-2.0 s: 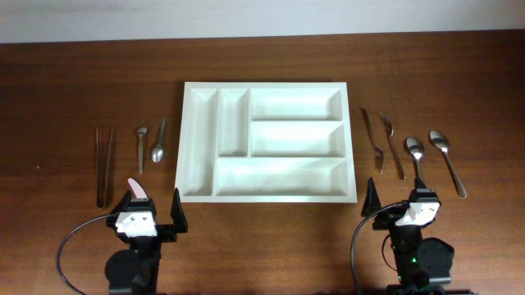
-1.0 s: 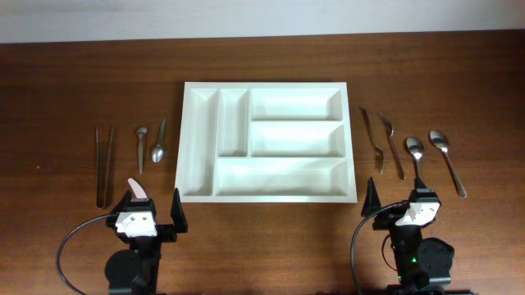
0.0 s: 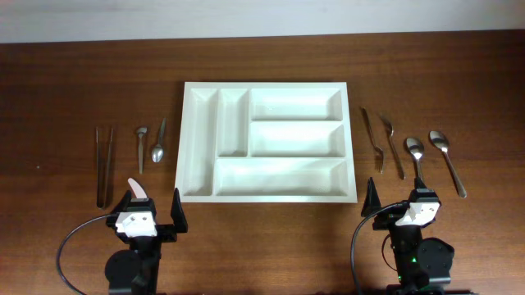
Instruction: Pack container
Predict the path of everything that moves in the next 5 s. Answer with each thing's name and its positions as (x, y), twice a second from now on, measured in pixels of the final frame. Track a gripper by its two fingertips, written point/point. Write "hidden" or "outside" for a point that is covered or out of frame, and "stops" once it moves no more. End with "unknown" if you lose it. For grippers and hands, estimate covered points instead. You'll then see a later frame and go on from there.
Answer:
metal fork: (373, 140) (373, 140) (373, 140) (373, 140) (373, 140) (373, 140) (373, 140) (373, 140) (374, 140) (376, 135) (373, 108)
robot's right gripper: (371, 179)/(414, 178) (371, 179)/(414, 178) (371, 179)/(414, 178) (376, 170)/(420, 171) (379, 121)/(422, 122) (369, 130)/(394, 129) (370, 145)/(390, 141) (372, 143)/(391, 138) (374, 147)/(382, 145) (372, 142)/(372, 142) (380, 98)/(380, 98)

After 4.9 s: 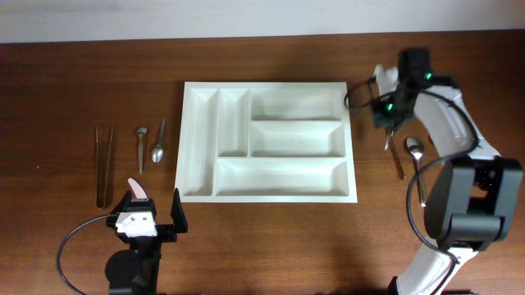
metal fork: (379, 116) (348, 88) (315, 119) (296, 141) stops
second metal fork: (393, 145) (393, 145) hidden hidden (393, 145) (393, 145) (393, 145) (396, 137) (401, 124) (381, 107) (332, 117)
large metal spoon: (418, 169) (418, 169) hidden hidden (418, 169) (418, 169) (418, 169) (427, 168) (441, 167) hidden hidden
second large metal spoon: hidden hidden (448, 161) (448, 161) (448, 161) (448, 161) (448, 161) (452, 159) (459, 155) hidden hidden
robot's right gripper: (378, 115)/(378, 115) (332, 94)/(332, 94) (306, 124)/(306, 124) (302, 143)/(303, 134) (349, 109)/(365, 99) (398, 114)/(417, 111) (391, 126)/(406, 121) (381, 134)/(392, 130) (385, 130)/(385, 130) (367, 73)/(367, 73) (302, 114)/(302, 113)

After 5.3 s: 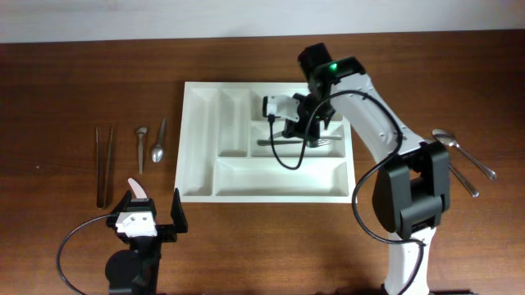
second metal fork: (305, 136) (297, 146) (293, 152) stops
large metal spoon: (450, 166) hidden hidden (450, 166) (450, 166) (450, 166) (450, 166) (436, 162) (413, 156) (403, 144) (379, 96)
robot's right gripper: (286, 135)/(286, 135) (294, 136)/(300, 118) (387, 124)/(404, 113) (434, 140)/(452, 134) (435, 153)/(453, 148) (430, 154)/(448, 150) (426, 157)/(443, 153) (429, 156)/(437, 155) (408, 148)/(408, 148) (397, 141)/(398, 141) (375, 79)/(375, 79)

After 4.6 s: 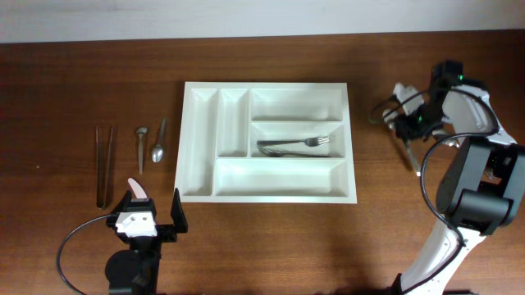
large metal spoon: (401, 141) (373, 85) (323, 95) (302, 102) (301, 108) (299, 114) stops
second large metal spoon: (463, 152) (463, 152) (463, 152) (463, 152) (463, 152) (463, 152) (463, 152) (463, 152) (446, 140) (402, 109) (357, 78)
robot's right gripper: (398, 131)/(398, 131) (357, 77)/(357, 76) (299, 90)/(299, 90) (295, 110)/(296, 94) (383, 96)/(401, 79) (472, 116)/(495, 108) (469, 147)/(487, 142) (455, 152)/(467, 149) (453, 151)/(460, 149) (438, 139)/(439, 139) (380, 61)/(381, 61)

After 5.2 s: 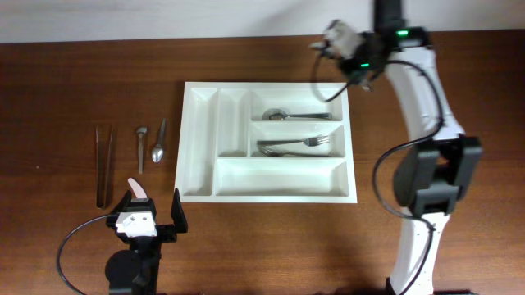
second large metal spoon: (340, 66) (309, 83) (296, 96) (295, 108) stops
robot's left gripper: (131, 191)/(176, 189) (131, 191)/(176, 189) (131, 191)/(176, 189) (131, 191)/(176, 189) (131, 191)/(176, 189) (129, 191)/(174, 188) (106, 125)/(156, 128) (111, 125)/(155, 124) (113, 144)/(150, 138) (123, 144)/(151, 140) (134, 140)/(141, 139)
robot's right gripper: (335, 64)/(335, 64) (294, 79)/(294, 79) (289, 106)/(294, 90) (326, 55)/(359, 39) (374, 43)/(412, 39) stops

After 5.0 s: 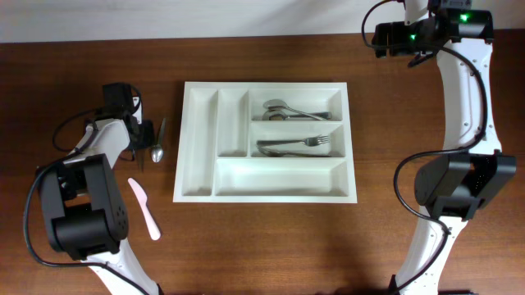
small metal teaspoon: (141, 148) (136, 139) (176, 100) (215, 114) (233, 126) (238, 131) stops
robot's left gripper: (134, 140)/(141, 139) (133, 124)/(133, 124) (183, 84)/(183, 84) (225, 97)/(225, 97) (205, 109)/(236, 112) (125, 117)/(165, 113) (133, 143)/(169, 142) (138, 126)/(165, 126) (142, 133)/(167, 136) (152, 142)/(160, 143) (154, 135)/(154, 135)

